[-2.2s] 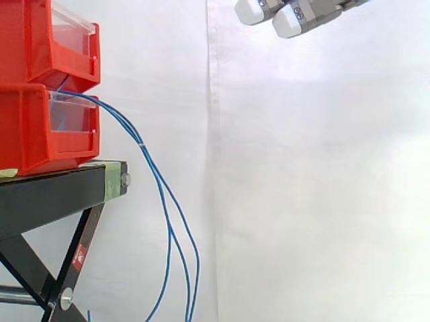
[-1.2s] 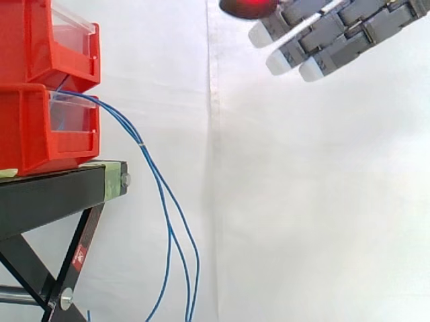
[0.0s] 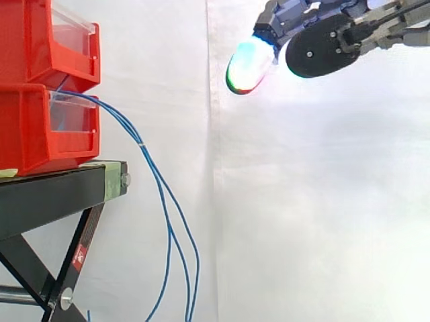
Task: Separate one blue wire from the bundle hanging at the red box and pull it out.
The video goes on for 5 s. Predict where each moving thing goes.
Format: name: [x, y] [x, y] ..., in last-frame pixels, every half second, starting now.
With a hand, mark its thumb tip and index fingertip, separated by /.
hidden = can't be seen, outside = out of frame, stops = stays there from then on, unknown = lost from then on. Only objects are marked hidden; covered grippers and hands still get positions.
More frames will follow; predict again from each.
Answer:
five-fingered robot hand: [292, 63]/[239, 83] [217, 91]/[195, 115] [194, 103]/[182, 127] [165, 124]/[162, 141] [127, 141]/[136, 155] [117, 139]/[134, 158] [115, 134]/[134, 160] [110, 129]/[130, 158] [107, 133]/[128, 162] [114, 159]/[135, 183] [111, 150]/[129, 178]

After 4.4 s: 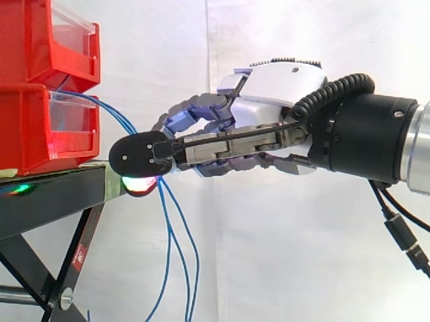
blue wire bundle: [163, 188] [164, 188] [164, 188] [164, 188] [163, 188] [163, 188] [162, 188] [162, 188] [161, 188] [162, 188] [188, 181]
five-fingered robot hand: [115, 160]/[136, 184] [112, 152]/[131, 179] [109, 143]/[125, 174] [111, 140]/[126, 172] [118, 139]/[133, 172] [123, 138]/[137, 169] [126, 139]/[139, 168] [118, 149]/[134, 175] [116, 142]/[130, 170] [112, 133]/[124, 163] [116, 108]/[128, 142]

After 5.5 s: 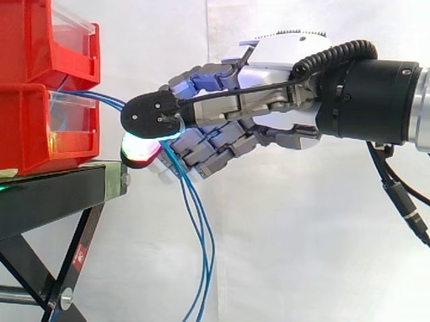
blue wire bundle: [191, 185] [219, 178] [228, 177] [238, 175] [246, 174] [251, 169] [256, 164] [275, 160] [289, 154] [303, 148] [312, 148]
five-fingered robot hand: [128, 123]/[136, 153] [140, 99]/[146, 134] [151, 94]/[154, 133] [162, 90]/[162, 132] [173, 86]/[170, 129] [185, 85]/[177, 122] [189, 83]/[179, 116] [190, 85]/[179, 117] [191, 89]/[181, 121] [192, 94]/[183, 125] [196, 104]/[188, 135]

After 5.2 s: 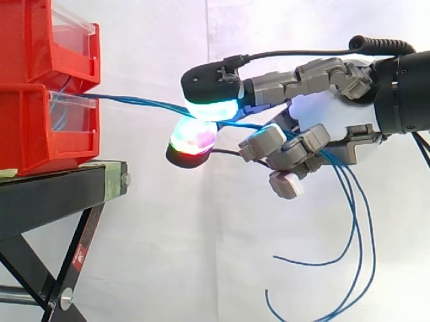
blue wire bundle: [316, 148] [316, 137] [322, 111] [324, 85] [324, 78] [324, 79] [323, 80] [322, 80] [321, 80] stops
five-fingered robot hand: [198, 109]/[190, 140] [198, 95]/[191, 126] [209, 75]/[205, 107] [212, 56]/[212, 90] [209, 53]/[212, 87] [209, 54]/[214, 89] [210, 53]/[215, 88] [211, 53]/[216, 88] [212, 55]/[216, 87] [215, 61]/[216, 86] [218, 51]/[217, 76]

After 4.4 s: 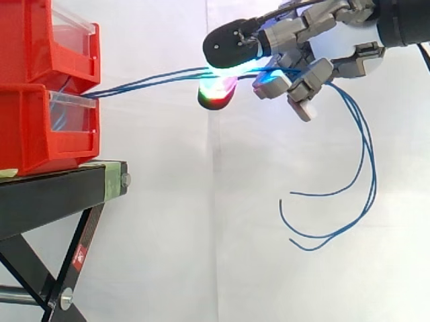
five-fingered robot hand: [214, 63]/[216, 88] [217, 53]/[217, 78] [220, 44]/[218, 68] [222, 43]/[219, 70] [223, 38]/[219, 66] [225, 36]/[220, 63] [226, 42]/[221, 66] [227, 39]/[222, 64] [228, 36]/[222, 62] [231, 34]/[224, 60] [237, 32]/[227, 58]

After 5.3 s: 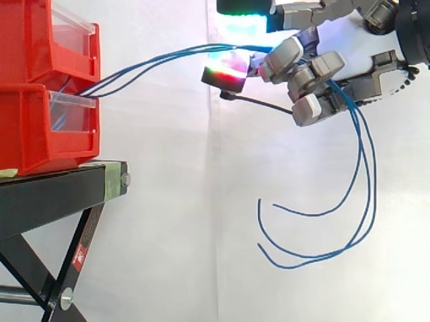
five-fingered robot hand: [238, 32]/[228, 58] [239, 32]/[228, 58] [242, 32]/[231, 60] [243, 34]/[233, 62] [242, 34]/[233, 62] [241, 35]/[234, 61] [240, 36]/[235, 62] [241, 39]/[235, 65] stops

